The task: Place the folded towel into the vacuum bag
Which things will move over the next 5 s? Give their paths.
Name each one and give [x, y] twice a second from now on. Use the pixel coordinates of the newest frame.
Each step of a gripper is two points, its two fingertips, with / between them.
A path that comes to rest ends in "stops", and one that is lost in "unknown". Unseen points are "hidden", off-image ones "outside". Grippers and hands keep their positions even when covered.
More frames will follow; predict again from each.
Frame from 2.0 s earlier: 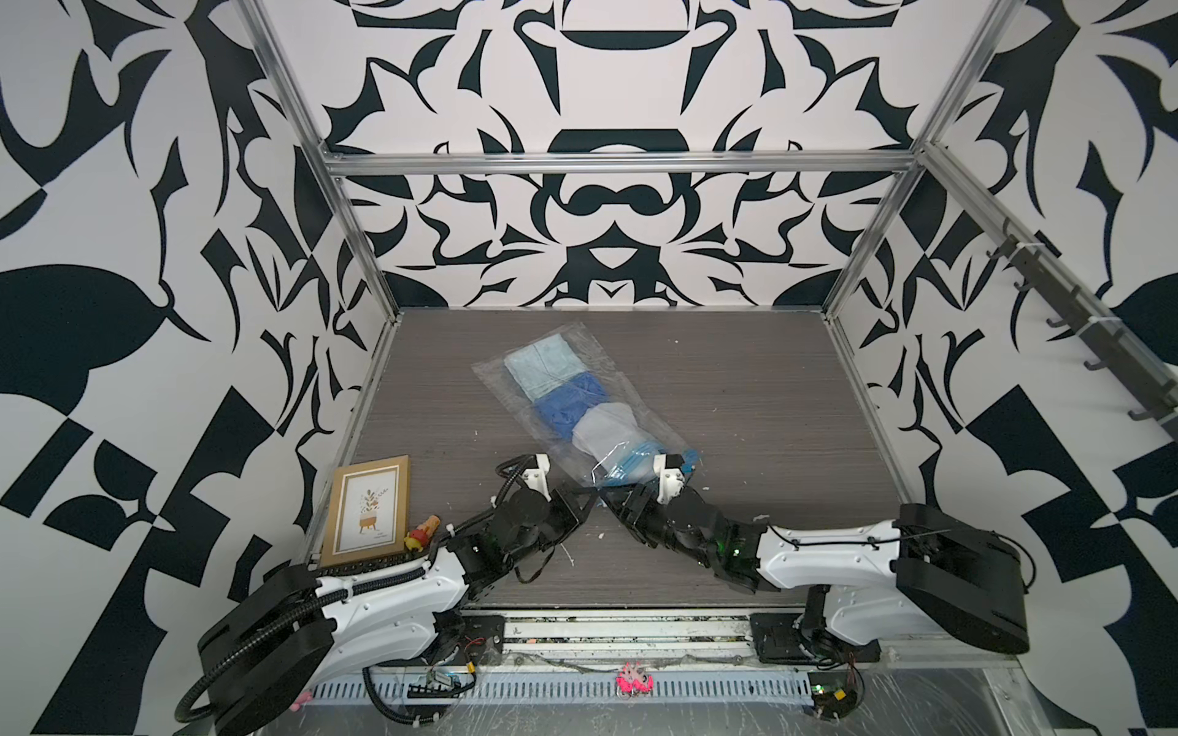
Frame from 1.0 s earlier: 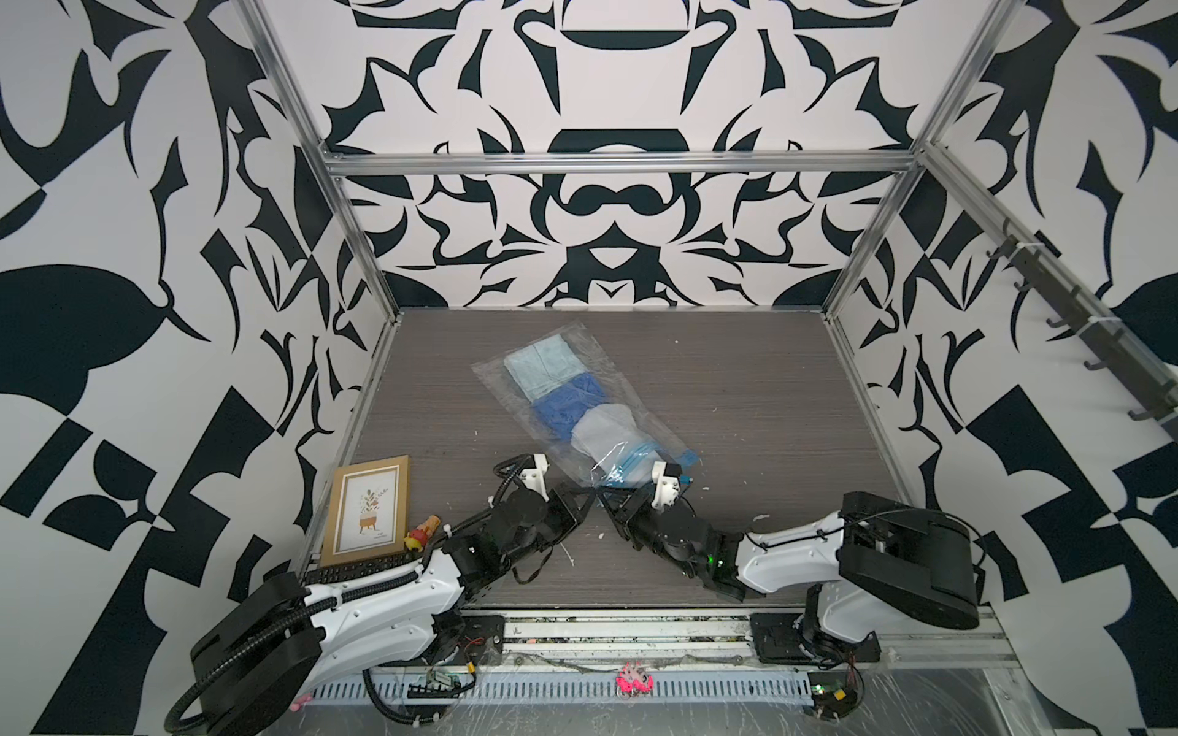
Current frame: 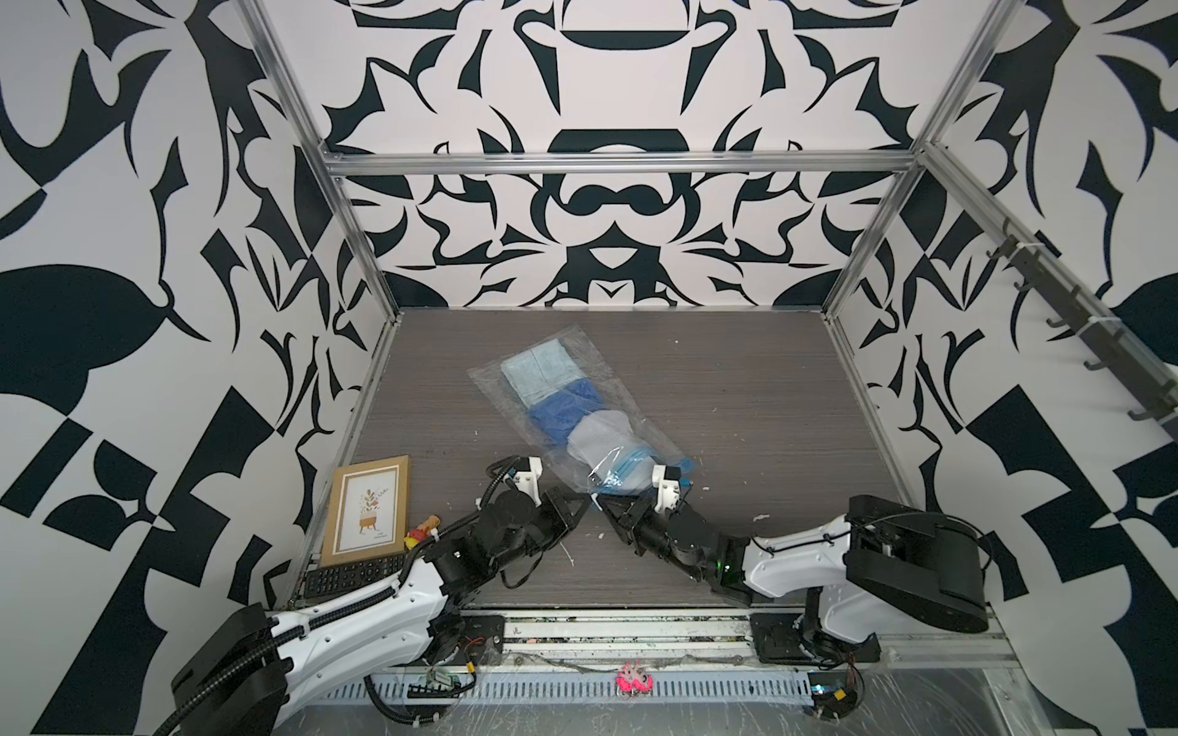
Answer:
robot's right gripper: [600, 497]/[600, 499] [596, 497]/[597, 499] [596, 490]/[599, 501] [593, 494]/[597, 504] [594, 494]/[595, 499] [593, 493]/[593, 494] [594, 492]/[595, 494] [594, 494]/[595, 496] [595, 494]/[596, 496] [659, 488]/[660, 490] [612, 489]/[613, 490]

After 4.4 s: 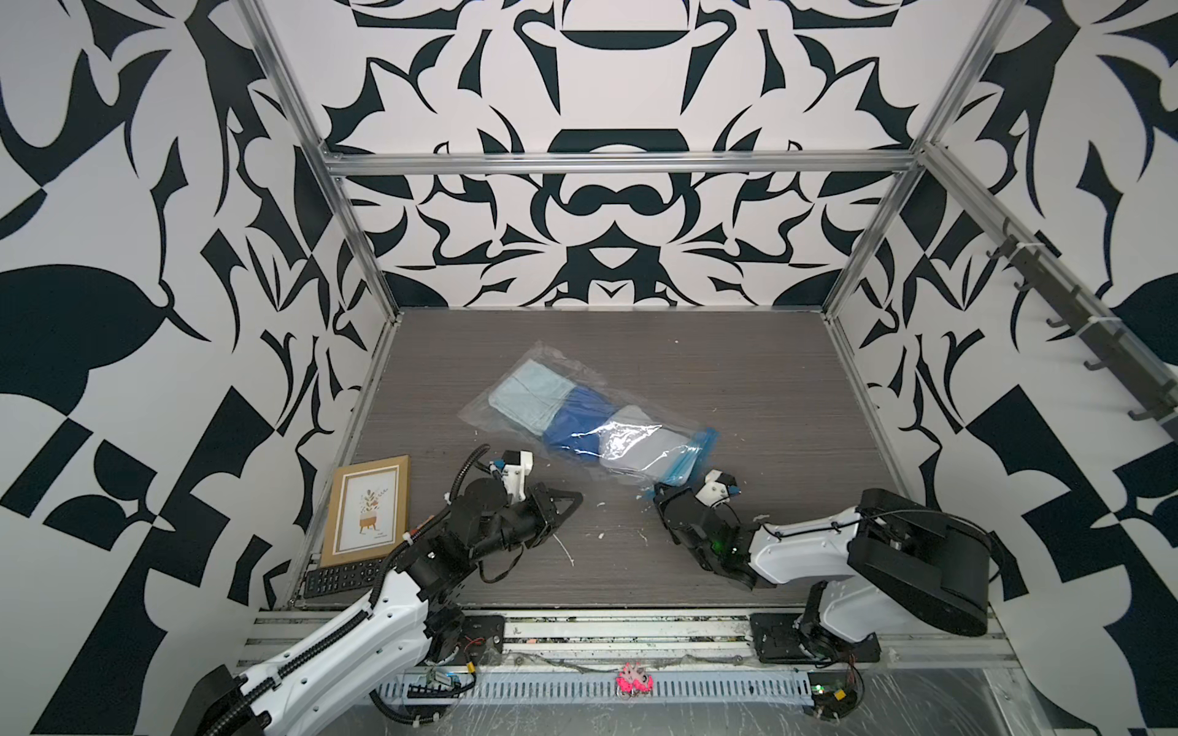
clear vacuum bag with folded towels: [583, 421] [571, 421] [559, 420] stops
robot's left gripper: [581, 499]/[582, 498] [574, 504]/[578, 499] [551, 525]/[566, 506] [553, 528]/[567, 507] [560, 508]/[566, 497] [565, 498]/[567, 494] stops
robot's right gripper: [655, 488]/[656, 490] [626, 487]/[627, 488] [583, 499]/[584, 501] [570, 503]/[571, 504] [567, 495]/[568, 497] [566, 491]/[566, 493] [566, 490]/[566, 492] [567, 483]/[569, 494] [571, 483]/[572, 491] stops

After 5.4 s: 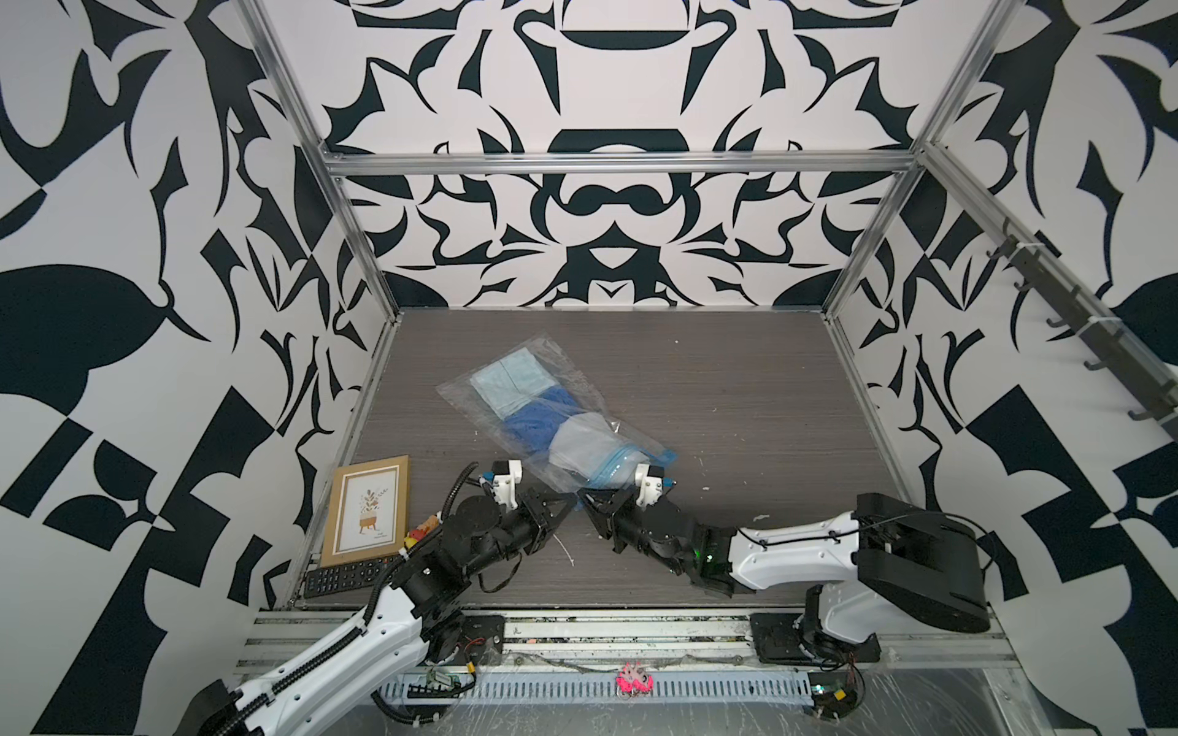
clear vacuum bag with folded towels: [550, 423] [550, 424] [550, 425] [550, 426] [550, 428] [550, 430] [565, 434] [589, 439] [598, 444] [585, 450] [580, 453]
robot's left gripper: [573, 497]/[573, 497] [567, 500]/[568, 500] [563, 505]/[563, 505] [559, 509]/[559, 509] [556, 511]/[556, 511] [553, 509]/[553, 509] [551, 509]/[551, 508] [541, 497]/[541, 497] [540, 502]/[540, 501] [529, 488]/[547, 468] [529, 513]/[547, 490]
robot's right gripper: [583, 490]/[583, 492] [582, 490]/[582, 492] [584, 491]/[585, 494] [591, 491]/[591, 494] [605, 490]/[606, 492] [617, 484]/[617, 486] [626, 479]/[627, 482] [709, 479]/[711, 481] [679, 478]/[680, 480] [683, 476]/[704, 491] [690, 459]/[705, 470]

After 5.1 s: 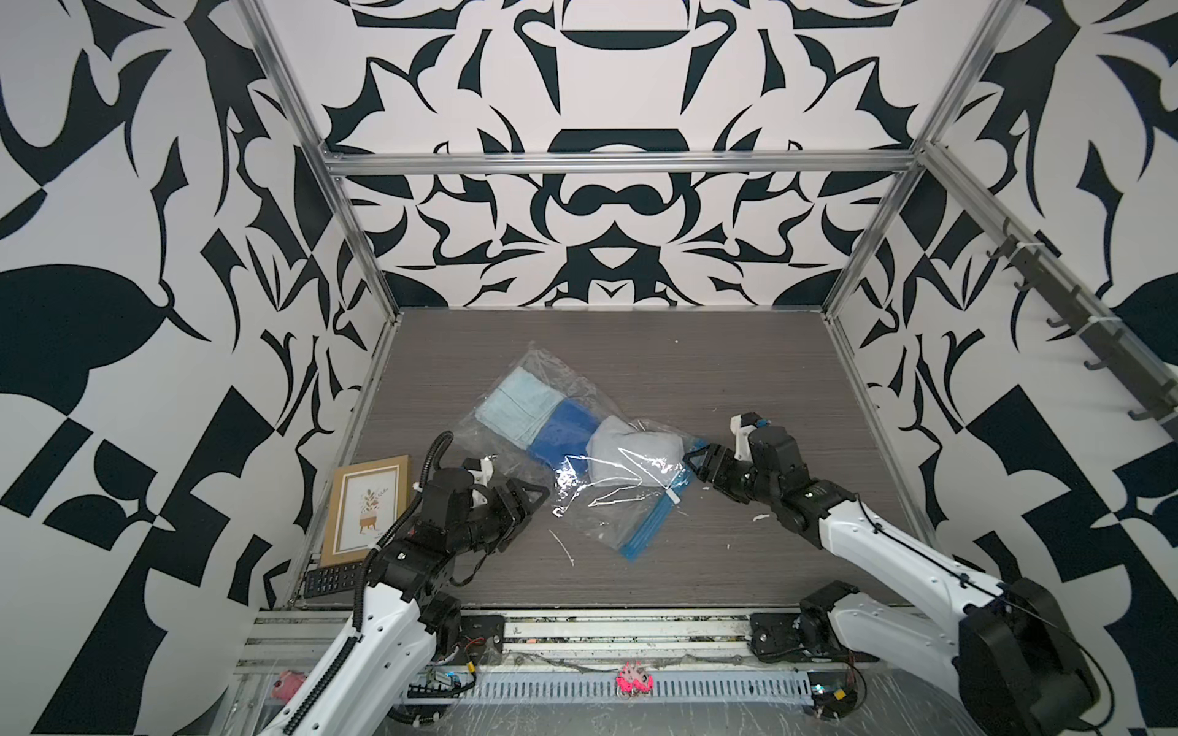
clear vacuum bag with folded towels: [580, 453] [578, 453] [567, 451] [555, 451] [554, 451] [554, 451] [550, 450] [543, 442] [539, 438] [533, 431] [527, 423]
robot's left gripper: [530, 517]/[548, 493] [537, 522]/[552, 498] [553, 520]/[569, 497] [562, 505]/[564, 501] [554, 507]/[568, 490] [556, 536]/[575, 515] [572, 525]/[583, 513] [581, 526]/[601, 509] [580, 539]/[605, 515] [555, 544]/[577, 515] [536, 522]/[552, 496]
robot's right gripper: [684, 459]/[703, 472] [675, 461]/[690, 475] [654, 466]/[668, 478] [635, 477]/[646, 485] [645, 470]/[660, 478] [636, 481]/[650, 489] [621, 483]/[633, 491] [606, 482]/[616, 490] [599, 485]/[609, 491] [584, 494]/[594, 498] [573, 496]/[584, 499]

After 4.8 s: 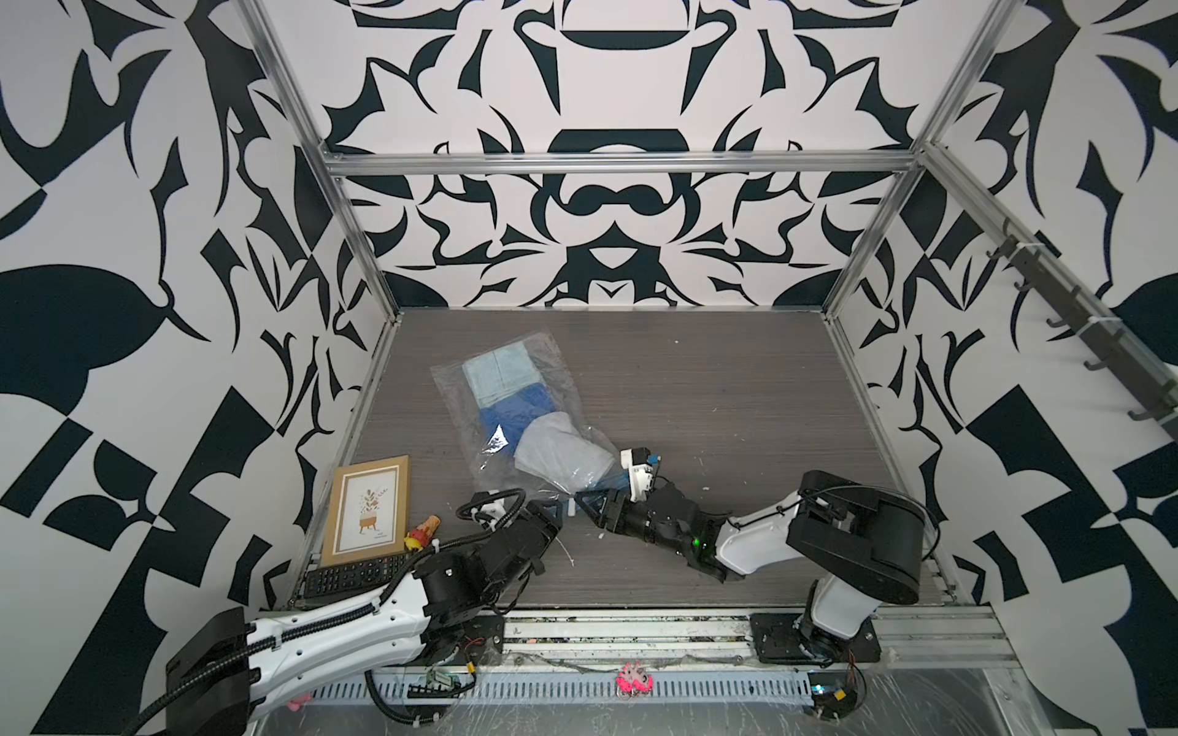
robot's left gripper: [542, 530]/[559, 504] [526, 510]/[538, 490] [526, 505]/[540, 485] [514, 521]/[533, 492] [516, 531]/[539, 497] [510, 497]/[522, 475] [521, 474]/[522, 474] [526, 475]/[526, 475] [528, 476]/[528, 475] [534, 472]/[534, 472] [531, 464]/[532, 464]
robot's right gripper: [575, 498]/[586, 501] [564, 494]/[573, 497] [557, 494]/[565, 497] [558, 494]/[558, 494] [550, 481]/[550, 481] [551, 479]/[551, 479] [555, 486]/[557, 486] [584, 480]/[584, 480] [580, 500]/[580, 500] [578, 495]/[578, 495] [587, 480]/[603, 477]

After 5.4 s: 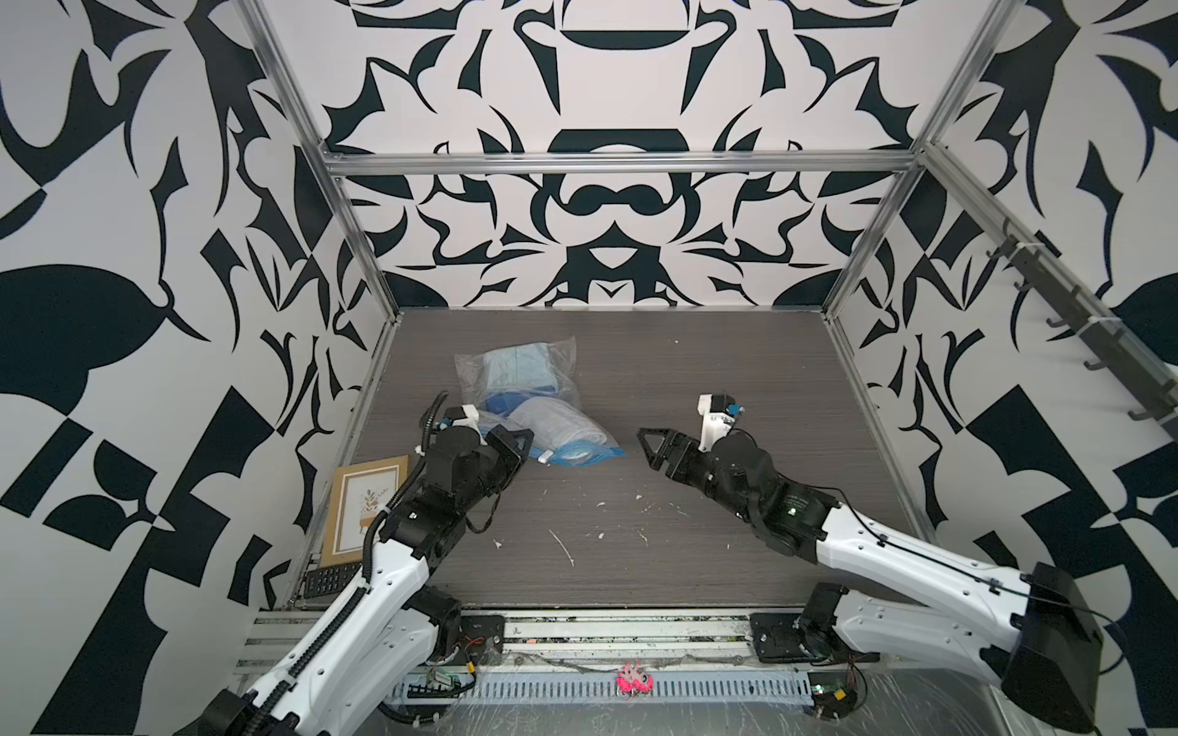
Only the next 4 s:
clear vacuum bag with folded towels: [530, 405] [547, 401] [543, 390] [556, 353] [586, 316] [585, 316] [584, 384] [583, 451] [587, 449]
robot's left gripper: [533, 434]/[533, 433] [546, 414]/[546, 413] [548, 394]/[549, 393] [551, 248]/[552, 248] [588, 260]/[589, 259] [581, 300]/[581, 299] [549, 483]/[566, 473] [523, 534]/[547, 516] [547, 534]/[553, 529]
robot's right gripper: [639, 435]/[665, 446] [609, 429]/[629, 443] [611, 413]/[625, 421] [706, 345]/[731, 341] [696, 364]/[725, 359] [699, 383]/[726, 381] [687, 426]/[711, 430] [671, 477]/[691, 492] [640, 499]/[659, 516]

